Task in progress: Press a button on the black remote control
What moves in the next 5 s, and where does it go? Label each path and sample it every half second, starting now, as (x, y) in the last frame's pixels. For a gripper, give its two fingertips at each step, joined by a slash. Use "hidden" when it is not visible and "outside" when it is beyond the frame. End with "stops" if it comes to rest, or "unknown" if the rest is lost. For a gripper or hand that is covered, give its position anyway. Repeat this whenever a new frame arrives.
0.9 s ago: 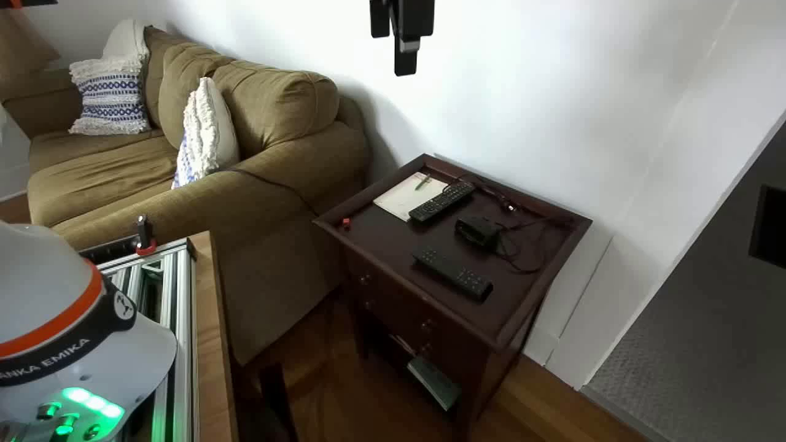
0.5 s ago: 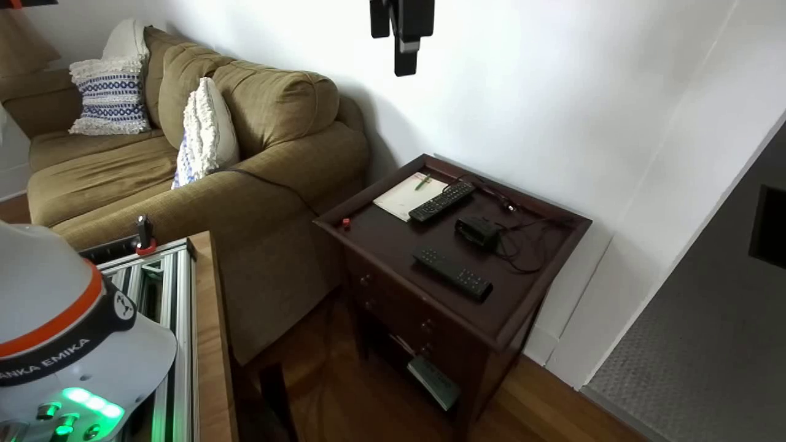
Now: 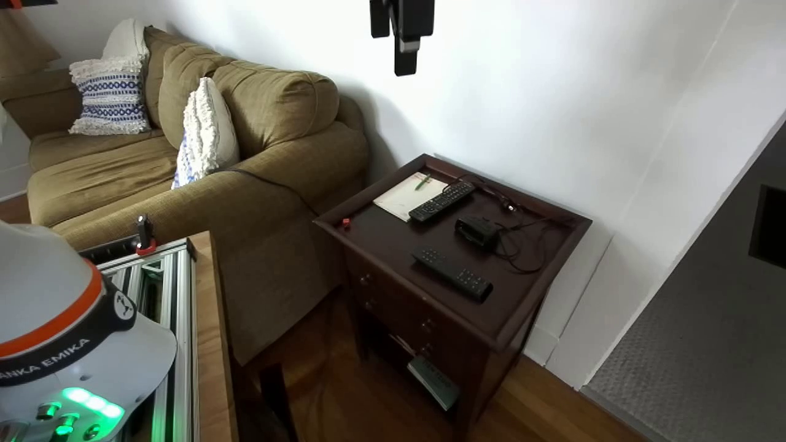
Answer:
gripper: (407, 75)/(382, 41) (398, 68)/(367, 39) (407, 92)/(374, 71) (422, 144)/(391, 121) (423, 175)/(391, 153) (423, 173)/(390, 152) (414, 188)/(391, 172) (427, 196)/(421, 192) (423, 208)/(423, 208) stops

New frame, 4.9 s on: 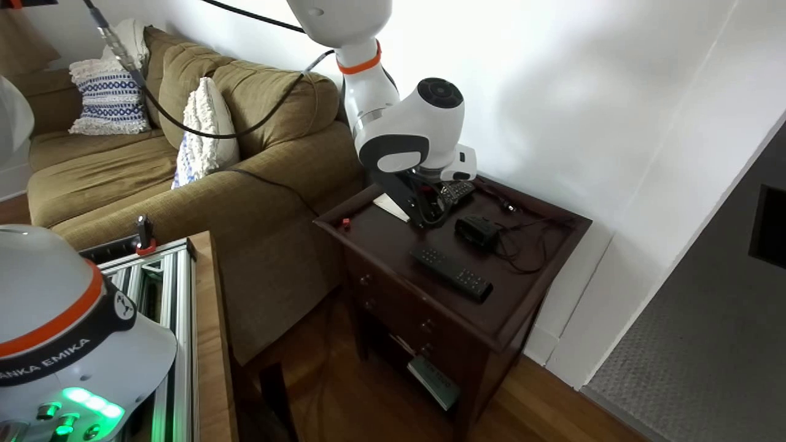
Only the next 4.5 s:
gripper: (422, 213)/(422, 212) (425, 214)/(425, 213) (425, 214)/(425, 213) (425, 214)/(424, 214) (424, 214)/(424, 214) (424, 215)/(424, 214) (420, 211)/(420, 210) (409, 195)/(408, 193) (395, 206)/(381, 189) (412, 181)/(395, 154)

